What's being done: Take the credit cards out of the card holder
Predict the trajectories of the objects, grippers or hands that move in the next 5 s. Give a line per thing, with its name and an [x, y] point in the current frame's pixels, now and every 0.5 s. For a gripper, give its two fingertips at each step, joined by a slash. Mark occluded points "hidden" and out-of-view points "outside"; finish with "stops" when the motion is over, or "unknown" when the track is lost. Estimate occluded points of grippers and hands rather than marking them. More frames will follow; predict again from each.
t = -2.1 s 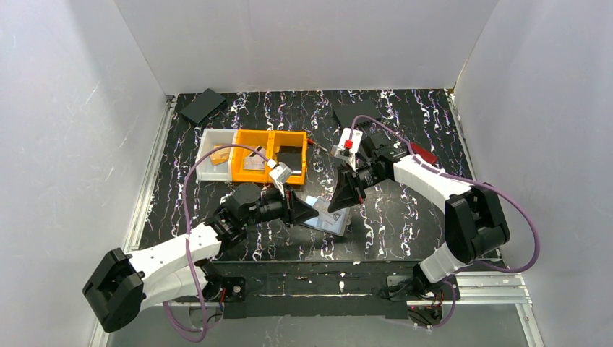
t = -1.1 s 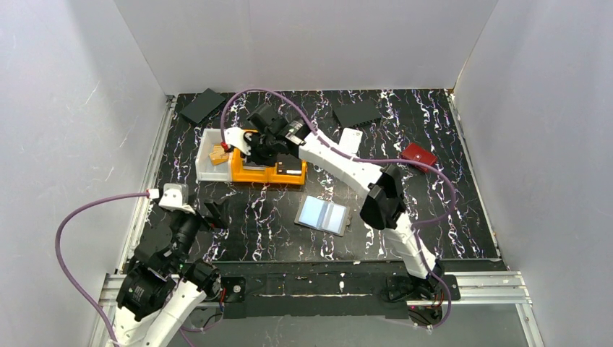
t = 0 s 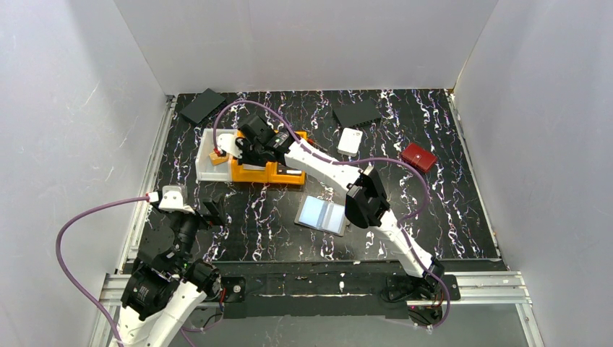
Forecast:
robot's left gripper: [190, 190]/[223, 192] [190, 190]/[222, 192] [189, 190]/[221, 192] [188, 190]/[221, 192] [199, 189]/[230, 193] [256, 199]/[277, 206] [307, 219]/[328, 230] [325, 217]/[343, 229] [327, 220]/[341, 229] [328, 220]/[339, 227] [329, 221]/[337, 225]
robot's right gripper: [251, 159]/[251, 159] [252, 168]/[252, 168] [252, 171]/[253, 167] [254, 164]/[255, 156] [252, 163]/[254, 151] [305, 161]/[308, 144] [367, 181]/[375, 174] stops

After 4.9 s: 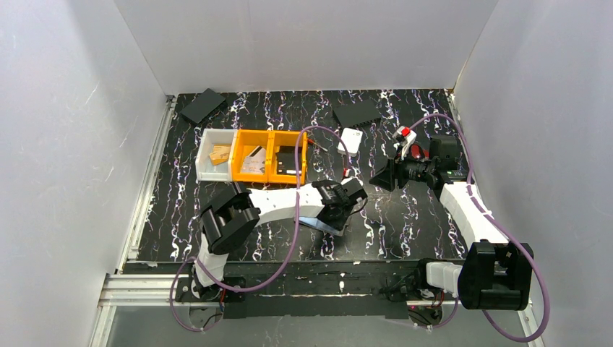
card holder with blue sleeves: [323, 216] [319, 216] [311, 212] [307, 209] [305, 208] [305, 208] [304, 210] [304, 211] [306, 211] [311, 214] [313, 218]
robot's left gripper: [331, 221]/[336, 225] [325, 222]/[325, 222] [308, 211]/[308, 211] [293, 206]/[294, 206] [274, 207]/[286, 207] [301, 202]/[312, 203] [304, 214]/[317, 216] [305, 213]/[315, 215] [311, 215]/[317, 215] [317, 221]/[322, 220] [317, 224]/[320, 223]
robot's right gripper: [369, 180]/[376, 173] [367, 181]/[374, 174] [354, 194]/[358, 186] [349, 201]/[353, 192] [348, 203]/[352, 194] [347, 205]/[351, 196] [348, 205]/[352, 196] [346, 207]/[349, 198] [338, 205]/[341, 201] [328, 211]/[331, 208] [328, 210]/[333, 208]

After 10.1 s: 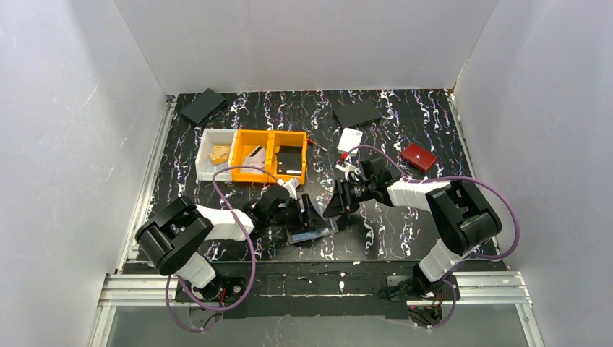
robot's left gripper: [316, 229]/[326, 226] [316, 229]/[327, 225] [315, 229]/[324, 226] [315, 229]/[325, 226] [315, 229]/[325, 226] [315, 229]/[324, 226] [315, 229]/[324, 226] [315, 229]/[325, 225] [311, 227]/[320, 224] [308, 225]/[315, 222] [310, 221]/[314, 219]
robot's right gripper: [323, 214]/[328, 214] [324, 215]/[329, 215] [325, 216]/[330, 215] [322, 219]/[326, 218] [323, 220]/[328, 219] [328, 210]/[334, 208] [317, 201]/[323, 199] [310, 211]/[317, 209] [314, 214]/[318, 213] [319, 213]/[319, 213] [320, 209]/[320, 209]

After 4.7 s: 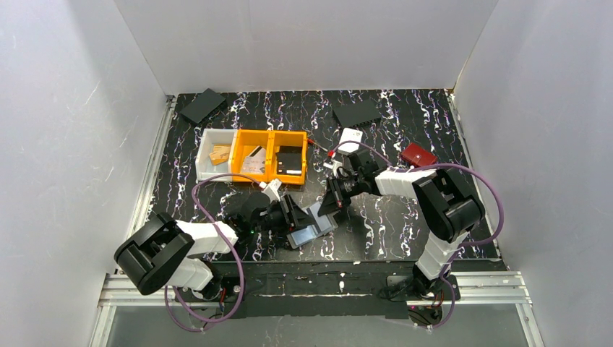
silver credit card with black stripe: [320, 219] [320, 216] [320, 213] [320, 211] [319, 210] [318, 211] [318, 212] [317, 212] [316, 213] [311, 215] [306, 218]
robot's left gripper: [308, 225]/[315, 222] [310, 220]/[315, 218] [312, 216]/[315, 215] [313, 216]/[314, 215] [315, 214]/[315, 214] [310, 216]/[310, 216] [311, 217]/[314, 215] [313, 215]/[313, 215] [310, 217]/[310, 217] [303, 222]/[303, 222] [300, 223]/[300, 223]
robot's right gripper: [319, 213]/[319, 213] [320, 209]/[320, 209] [319, 206]/[319, 206] [319, 205]/[319, 205] [319, 209]/[320, 210] [321, 211]/[321, 211] [321, 211]/[321, 211] [322, 209]/[322, 209] [322, 210]/[322, 211] [325, 212]/[325, 212] [328, 211]/[332, 211]

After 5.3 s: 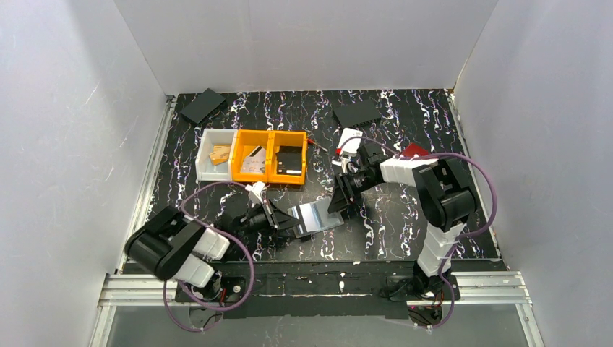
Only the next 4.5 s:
silver credit card with black stripe: [306, 218] [308, 211] [320, 209] [330, 209] [332, 208] [332, 185] [331, 180] [330, 183] [330, 185] [322, 198]
robot's left gripper: [300, 223]/[300, 223] [302, 215]/[302, 215] [314, 213]/[314, 213] [324, 212]/[324, 212] [312, 208]/[321, 210] [294, 206]/[299, 200] [311, 197]/[313, 179] [329, 189]/[330, 172] [334, 180]/[334, 180] [325, 184]/[325, 184]
robot's right gripper: [328, 210]/[333, 210] [336, 211]/[334, 200] [337, 216]/[331, 208] [336, 214]/[331, 209] [333, 209]/[333, 209] [335, 180]/[335, 180] [335, 176]/[335, 176] [335, 181]/[335, 181] [337, 184]/[336, 180] [351, 213]/[343, 181]

